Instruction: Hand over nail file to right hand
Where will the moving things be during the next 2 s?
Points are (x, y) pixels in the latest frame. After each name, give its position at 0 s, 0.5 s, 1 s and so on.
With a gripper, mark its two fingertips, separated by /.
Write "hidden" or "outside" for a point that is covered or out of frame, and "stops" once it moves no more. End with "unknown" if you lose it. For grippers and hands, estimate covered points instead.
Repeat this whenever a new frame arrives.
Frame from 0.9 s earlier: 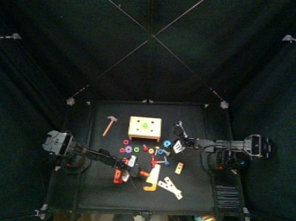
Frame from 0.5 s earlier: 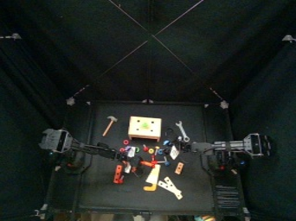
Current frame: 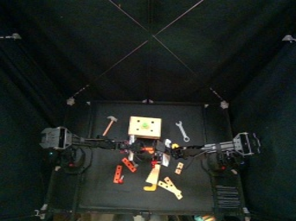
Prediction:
right gripper: (152, 145)/(151, 158) (149, 143)/(148, 157) (148, 144)/(148, 156) (148, 147)/(147, 152) (147, 147)/(147, 151)

